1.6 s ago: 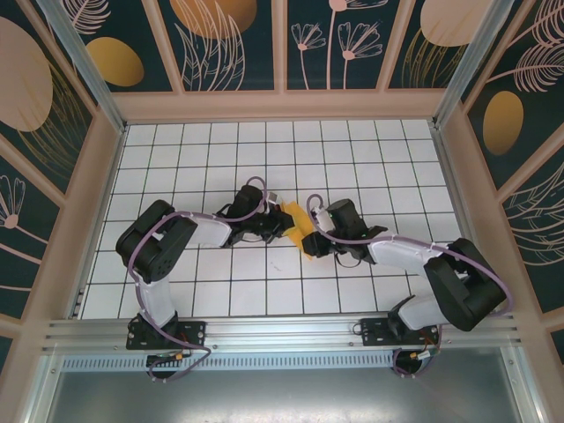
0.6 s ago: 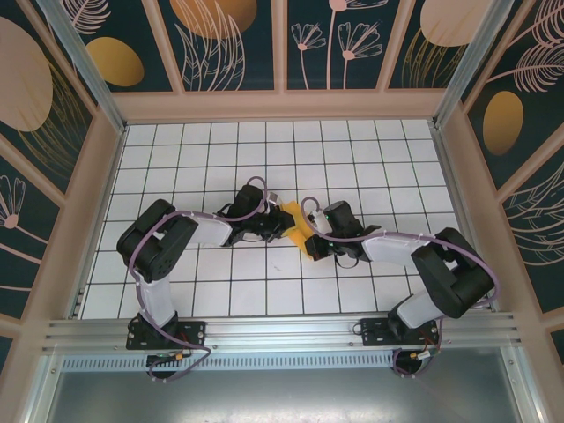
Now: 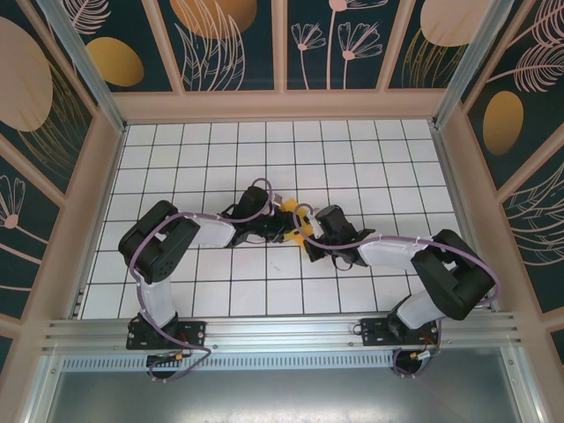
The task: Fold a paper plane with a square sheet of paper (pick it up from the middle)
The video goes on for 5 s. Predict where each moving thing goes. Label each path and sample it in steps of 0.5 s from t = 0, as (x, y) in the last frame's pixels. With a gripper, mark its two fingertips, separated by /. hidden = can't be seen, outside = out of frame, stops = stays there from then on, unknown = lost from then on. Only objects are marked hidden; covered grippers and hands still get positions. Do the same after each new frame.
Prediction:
robot's right gripper: (307, 244)/(308, 244) (309, 243)/(310, 243) (310, 243)/(313, 241) (313, 232)/(314, 232) (306, 224)/(307, 225) (305, 222)/(306, 222) (305, 221)/(306, 221) (305, 221)/(306, 221) (304, 222)/(307, 222) (300, 235)/(306, 233) (302, 235)/(307, 234)

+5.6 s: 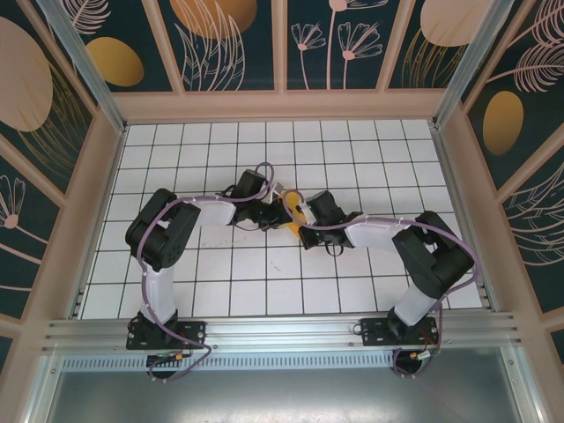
robot's right gripper: (303, 234)/(303, 234) (305, 233)/(306, 232) (302, 222)/(306, 221) (301, 222)/(306, 222) (302, 218)/(302, 218) (302, 217)/(303, 217) (301, 217)/(302, 217) (300, 216)/(301, 216) (301, 215)/(301, 215) (295, 216)/(296, 216) (293, 217)/(293, 217)

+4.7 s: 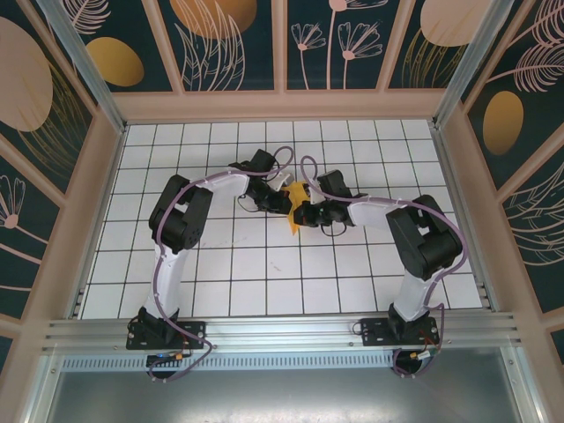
robot's right gripper: (293, 220)/(294, 220) (295, 220)/(295, 220) (294, 222)/(294, 223) (293, 223)/(293, 224) (295, 217)/(295, 217) (295, 212)/(295, 212) (293, 211)/(294, 211) (293, 211)/(294, 211) (293, 211)/(294, 211) (287, 208)/(288, 208) (285, 218)/(286, 218)

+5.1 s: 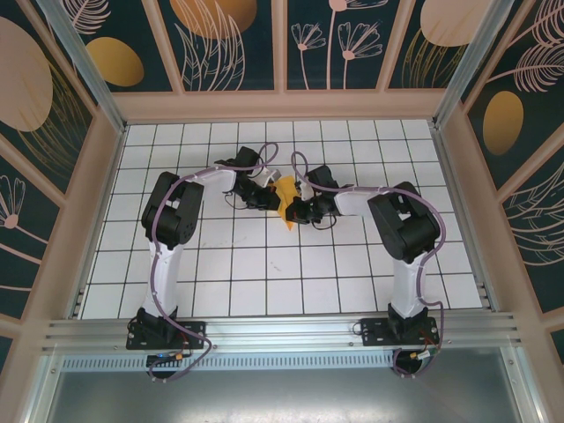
robot's left gripper: (279, 209)/(279, 209) (279, 209)/(279, 209) (278, 209)/(279, 209) (278, 209)/(279, 209) (279, 210)/(279, 210) (279, 210)/(279, 210) (279, 210)/(279, 210) (270, 195)/(276, 194) (280, 184)/(281, 184) (285, 197)/(287, 195) (284, 196)/(287, 195)
robot's right gripper: (286, 219)/(286, 219) (286, 220)/(286, 220) (288, 224)/(288, 225) (289, 226)/(289, 226) (290, 227)/(290, 227) (286, 202)/(286, 202) (287, 211)/(288, 212) stops

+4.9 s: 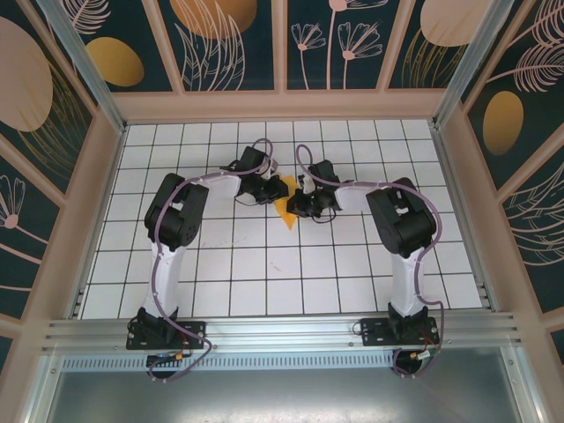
robot's left gripper: (284, 196)/(287, 195) (282, 189)/(285, 188) (282, 181)/(286, 180) (280, 173)/(285, 172) (273, 164)/(274, 164) (285, 178)/(286, 178) (288, 187)/(289, 186) (288, 183)/(290, 182) (289, 182)/(291, 181) (289, 175)/(292, 174) (274, 150)/(277, 149)

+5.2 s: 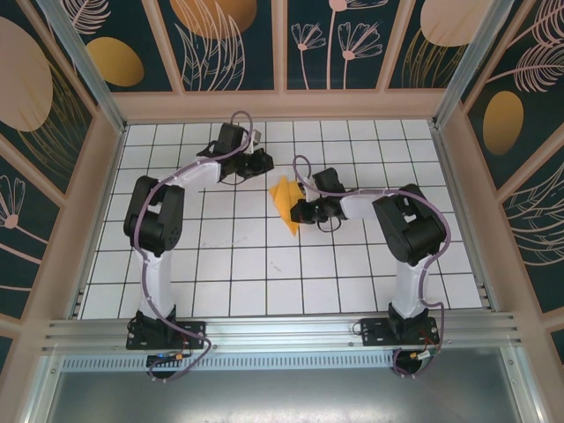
orange folded paper: (287, 203) (291, 211) (291, 212) (292, 212) (291, 212) (291, 212) (290, 212) (290, 212) (289, 221) (286, 227) (285, 228)
robot's left gripper: (272, 166)/(273, 166) (292, 192)/(293, 192) (289, 202)/(290, 201) (289, 202)/(290, 202) (289, 202)/(290, 201) (289, 185)/(292, 184) (291, 209)/(293, 209) (285, 219)/(286, 219) (286, 224)/(287, 224) (284, 235)/(284, 234) (280, 224)/(281, 224)
robot's right gripper: (291, 219)/(292, 219) (293, 226)/(293, 226) (294, 229)/(294, 229) (294, 238)/(295, 239) (298, 244)/(299, 244) (306, 217)/(311, 219) (305, 218)/(311, 220) (301, 221)/(309, 223) (300, 221)/(307, 224) (294, 224)/(301, 226) (293, 224)/(301, 226)

